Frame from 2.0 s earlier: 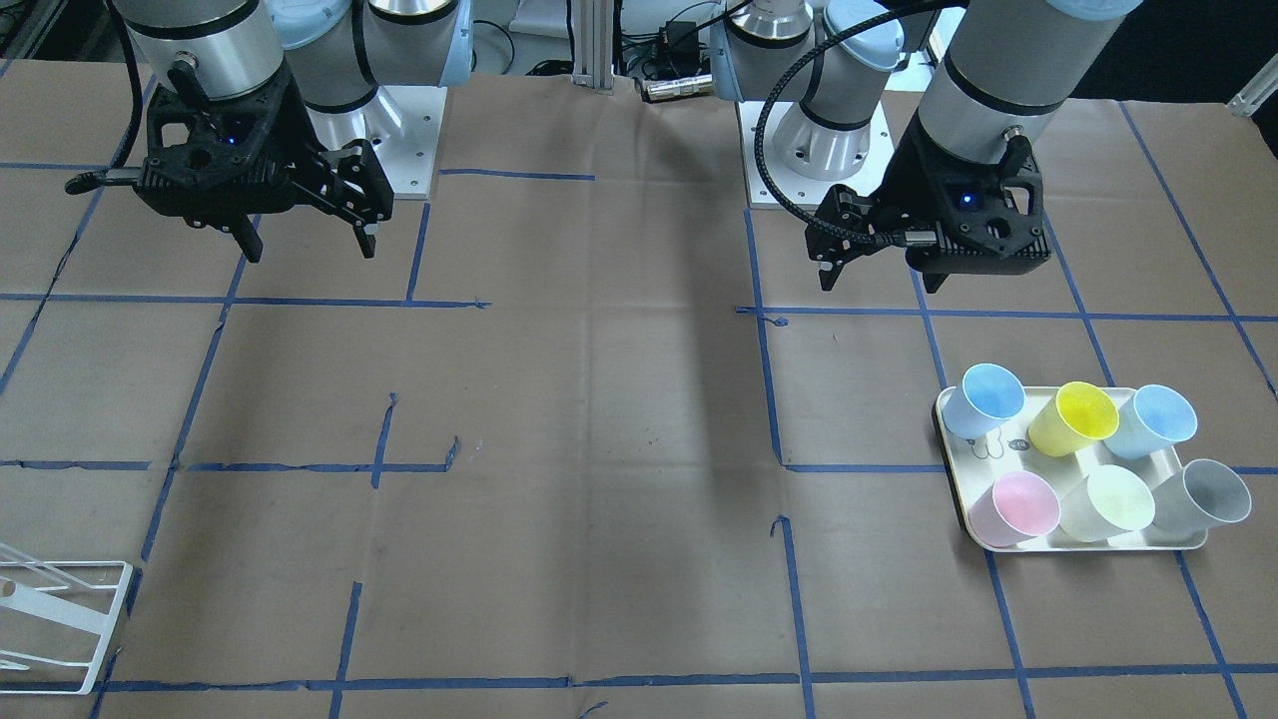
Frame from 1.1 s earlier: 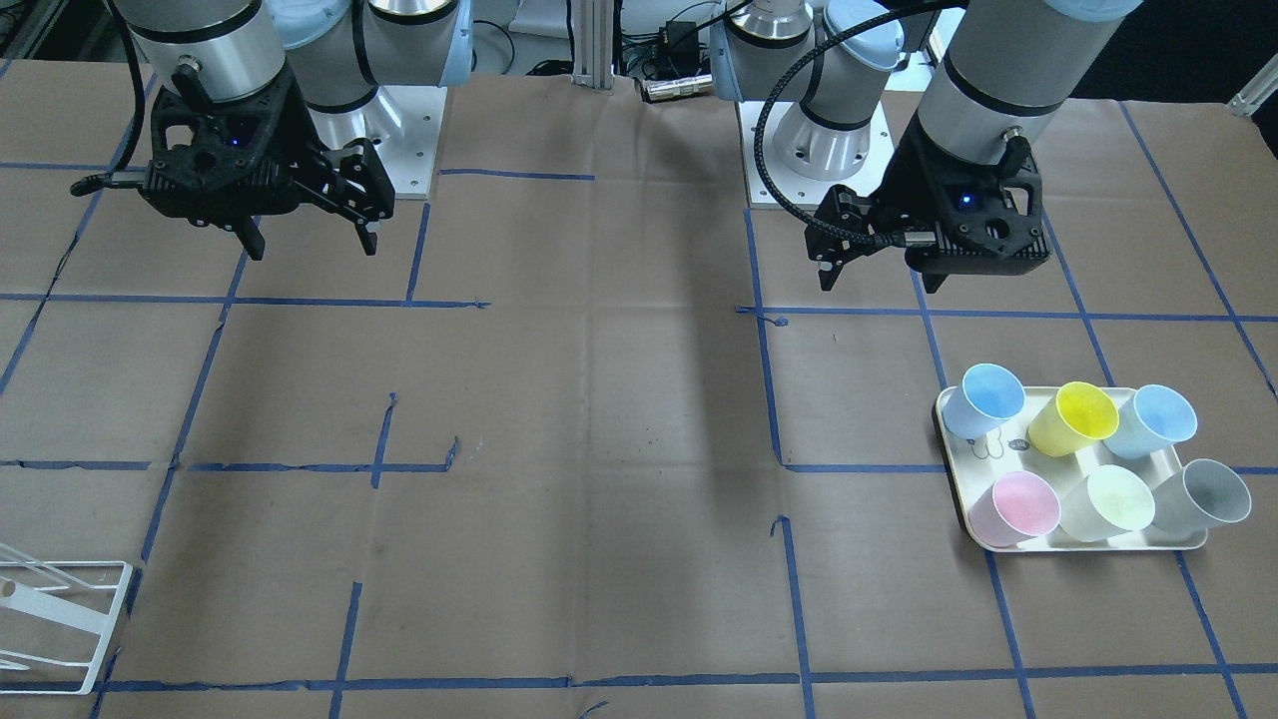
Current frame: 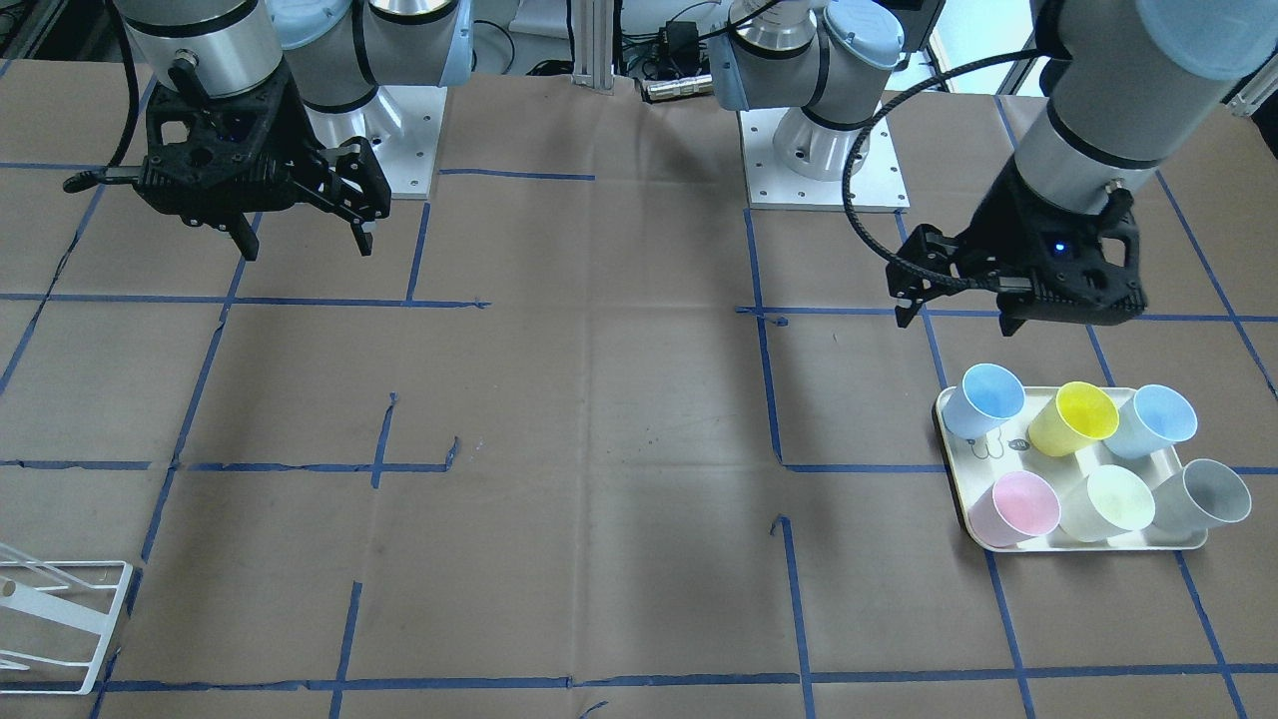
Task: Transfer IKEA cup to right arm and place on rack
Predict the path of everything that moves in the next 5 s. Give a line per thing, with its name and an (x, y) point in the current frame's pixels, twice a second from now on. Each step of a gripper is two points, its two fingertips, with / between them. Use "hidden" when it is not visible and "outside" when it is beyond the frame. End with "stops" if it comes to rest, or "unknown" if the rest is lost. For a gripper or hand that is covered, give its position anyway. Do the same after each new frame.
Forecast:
robot's left gripper: (997, 328)/(903, 320) (1102, 372)/(1011, 363) (1122, 423)/(1036, 420) (1085, 455)/(1003, 454) (1048, 481)/(972, 479) (1027, 500)/(954, 498) (1024, 501)/(953, 499) (1015, 504)/(963, 502) (1005, 504)/(1003, 504) (1022, 495)/(1019, 495) (1046, 482)/(1043, 482)

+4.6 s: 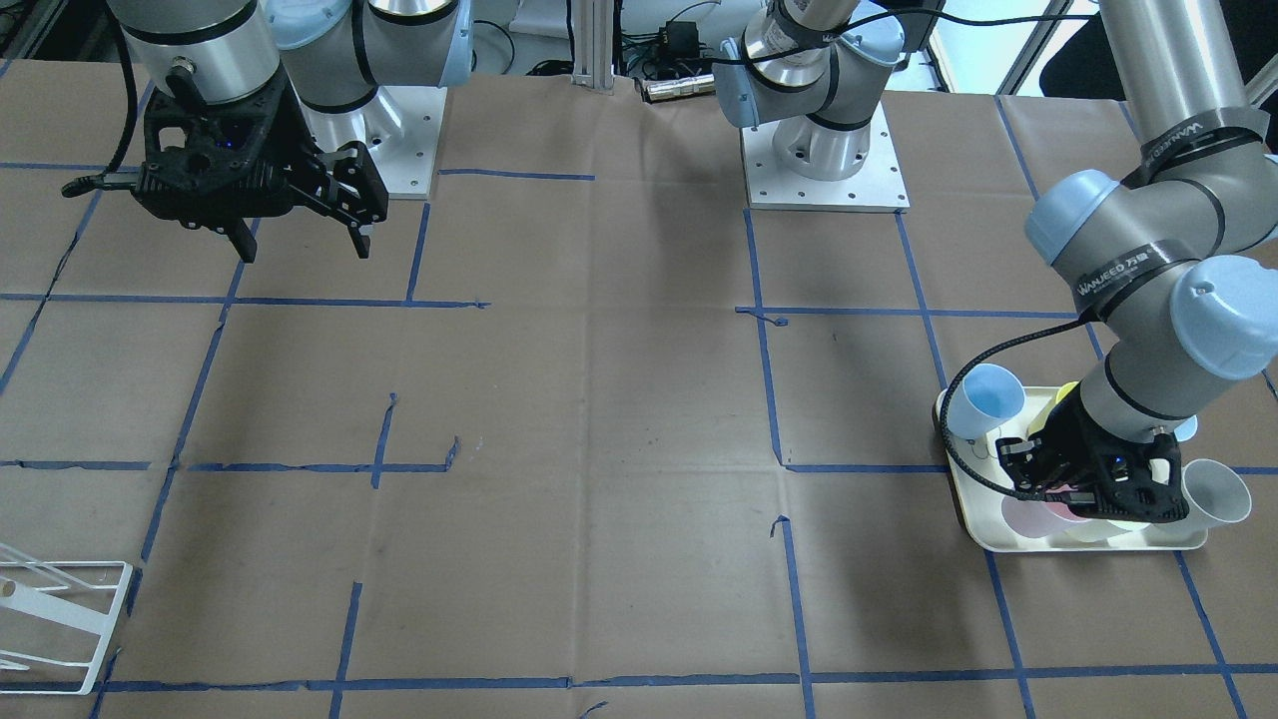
pink cup: (1040, 509) (1031, 501) (1021, 492) (950, 499) (854, 512) (760, 498) (669, 449) (591, 406) (589, 395) stops
robot's left gripper: (1023, 493)/(1021, 492) (1054, 479)/(1051, 478) (1026, 456)/(1023, 456) (940, 483)/(938, 482) (842, 488)/(840, 487) (746, 456)/(743, 454) (650, 397)/(649, 394) (593, 364)/(592, 361) (592, 355)/(590, 353) (593, 344)/(592, 342) (595, 346)/(593, 343)
robot's right gripper: (362, 253)/(259, 257) (362, 253)/(258, 258) (362, 254)/(258, 259) (361, 256)/(257, 260) (365, 257)/(261, 262) (375, 293)/(273, 299) (408, 307)/(310, 317) (454, 340)/(373, 346) (499, 332)/(449, 332) (520, 307)/(491, 323) (499, 302)/(484, 325)

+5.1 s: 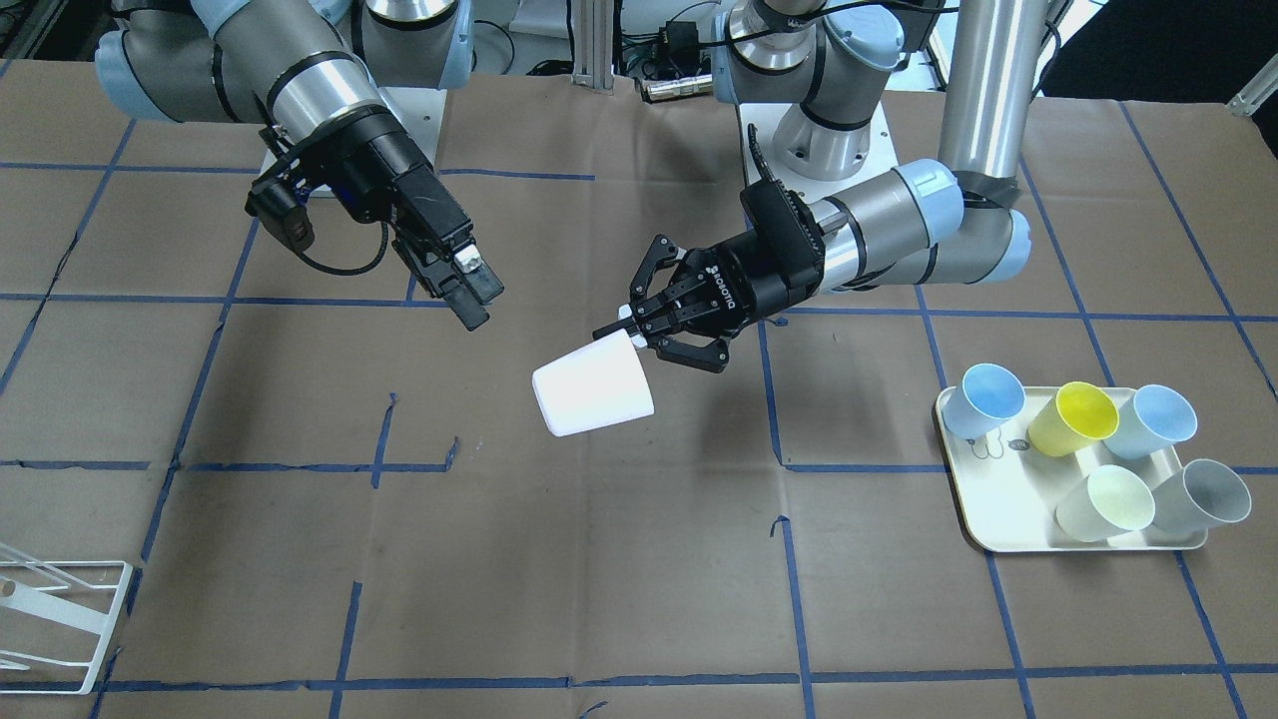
robot's right gripper: (493, 302)/(483, 327) (498, 312)/(498, 341) (499, 345)/(499, 366) (518, 344)/(523, 366) (548, 365)/(552, 385) (549, 382)/(552, 400) (560, 401)/(562, 415) (575, 397)/(579, 408) (581, 395)/(585, 407) (583, 404)/(588, 413) (584, 405)/(588, 413)

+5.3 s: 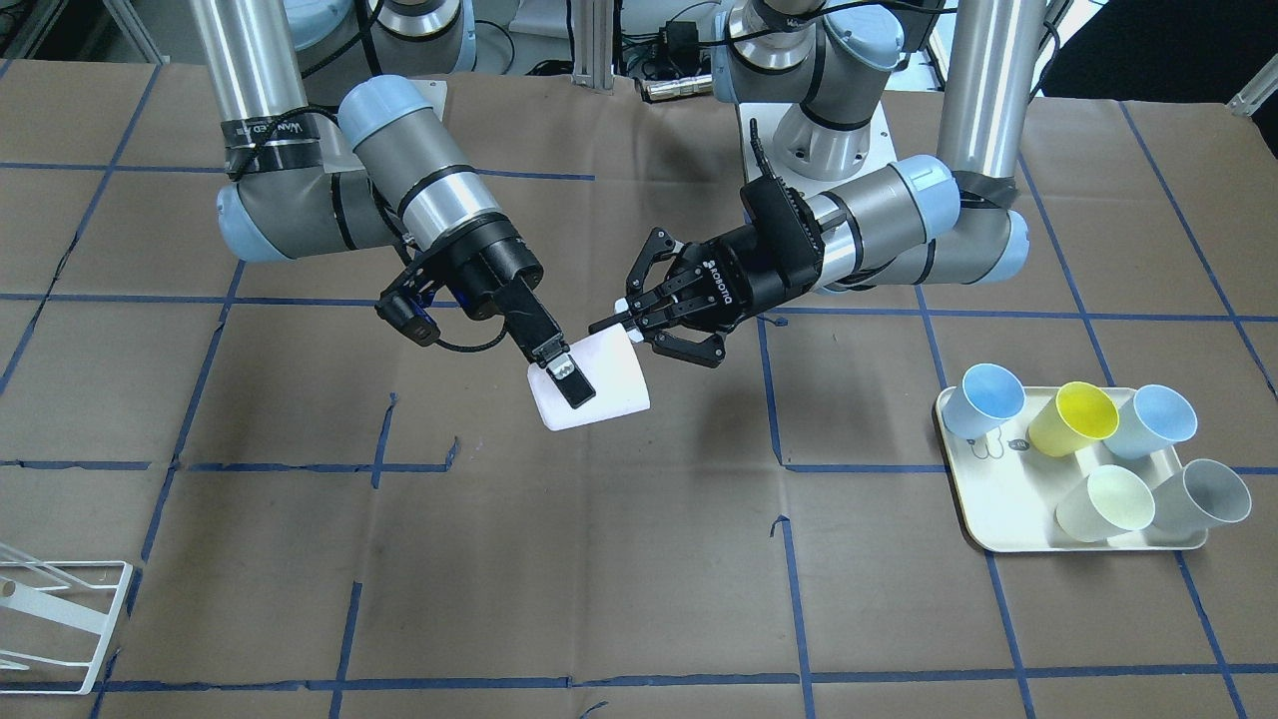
pink cup: (589, 382) (588, 386) (588, 389) (590, 389) (558, 404) (441, 456) (323, 507) hidden hidden hidden hidden
robot's left gripper: (591, 339)/(589, 337) (590, 338)/(589, 335) (594, 345)/(586, 327) (610, 363)/(581, 297) (640, 377)/(596, 282) (713, 420)/(656, 329) (802, 485)/(726, 430) (864, 466)/(786, 454) (880, 404)/(795, 408) (899, 336)/(809, 339) (909, 281)/(818, 281)
robot's right gripper: (585, 403)/(589, 411) (588, 403)/(592, 411) (590, 407)/(594, 414) (594, 408)/(597, 414) (588, 414)/(592, 420) (501, 460)/(502, 473) (347, 515)/(310, 544) (179, 556)/(103, 581) outside outside outside

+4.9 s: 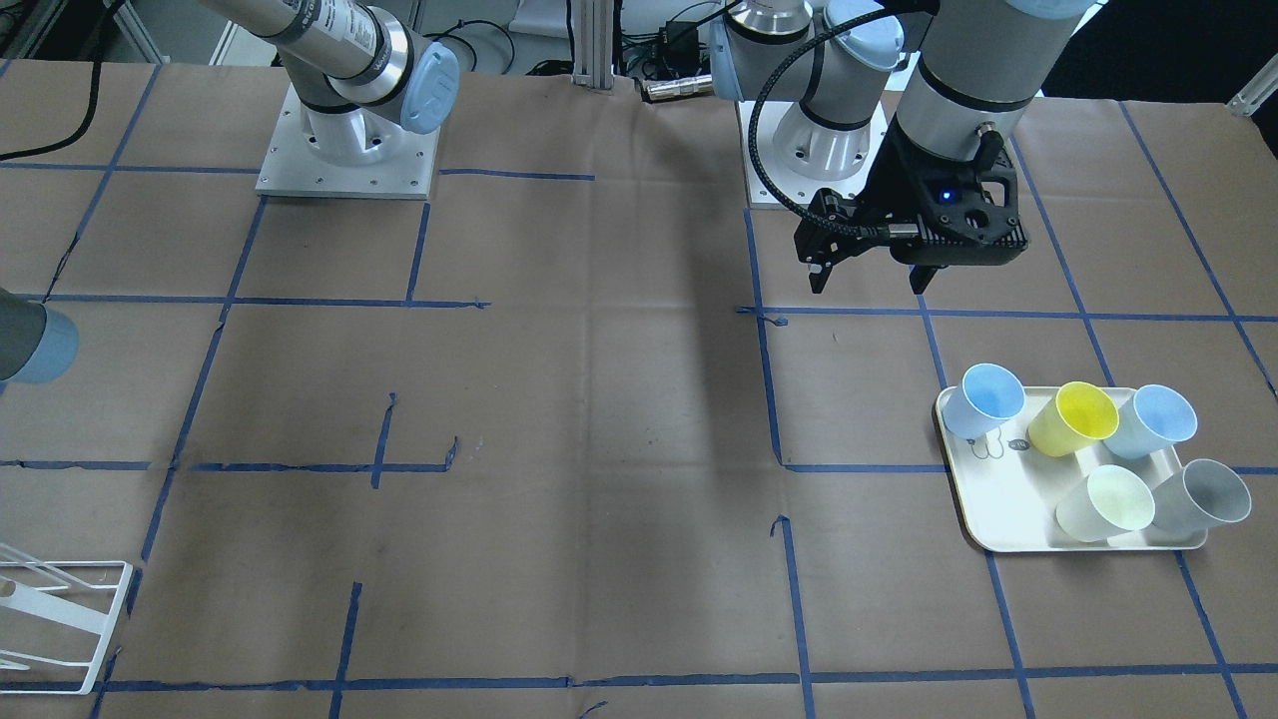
robot's left gripper: (909, 290)/(818, 290) (908, 274)/(818, 273) (914, 269)/(824, 269) (913, 269)/(823, 269) (911, 269)/(822, 268) (910, 269)/(821, 268) (910, 269)/(821, 269) (938, 267)/(851, 265) (1001, 263)/(922, 259) (1037, 292)/(961, 286) (1036, 360)/(964, 355)
robot's right gripper: outside outside outside outside outside outside outside outside outside outside (158, 586)/(6, 645)

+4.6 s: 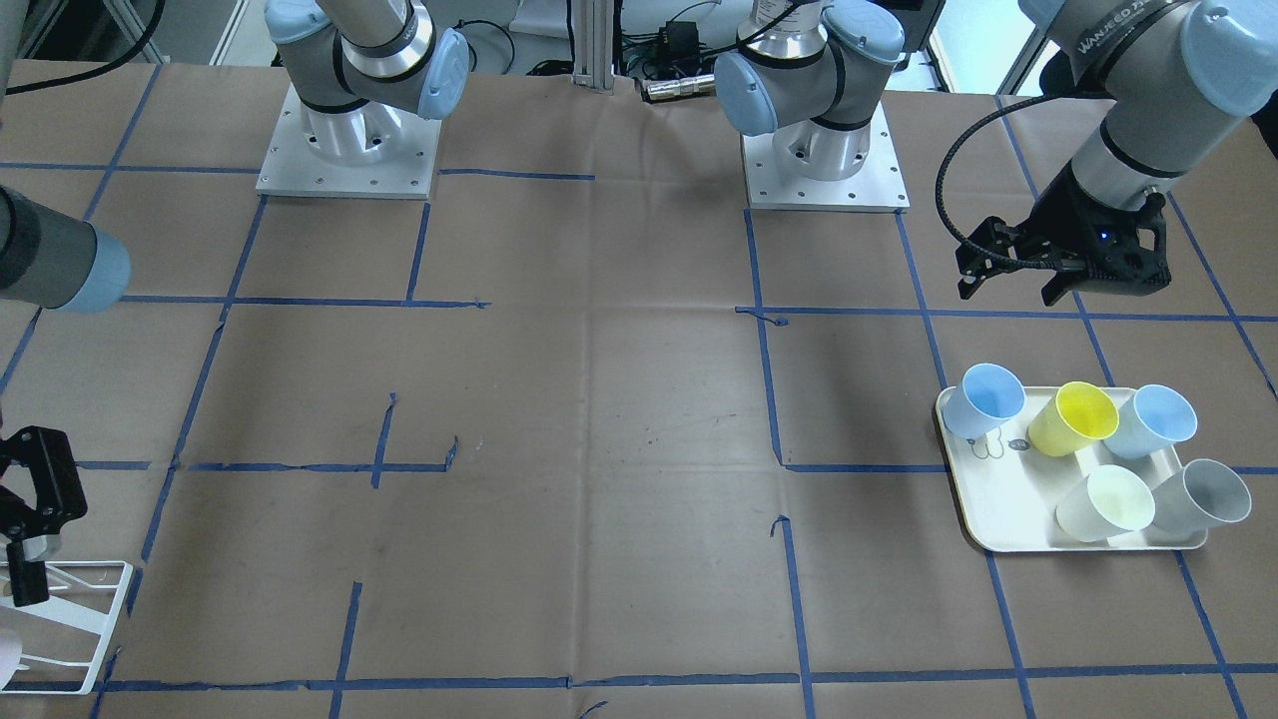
light blue cup: (983, 399) (983, 399) (983, 399) (983, 399) (983, 399) (981, 401) (1012, 408) (1025, 439) (1037, 470) (1023, 503) (974, 541)
robot's left gripper: (1039, 301)/(963, 296) (1033, 367)/(961, 362) (1002, 387)/(935, 383) (991, 393)/(925, 388) (987, 395)/(933, 392) (960, 395)/(956, 395) (1008, 385)/(1006, 385) (1077, 371)/(1074, 371) (1055, 425)/(1053, 424) (1006, 475)/(1004, 474) (968, 516)/(966, 514)
robot's right gripper: (21, 611)/outside (182, 581)/(33, 642) (261, 552)/(142, 618) (307, 486)/(239, 563) (326, 417)/(302, 499) (353, 443)/(350, 509) (370, 442)/(375, 502) (368, 437)/(382, 494) stops

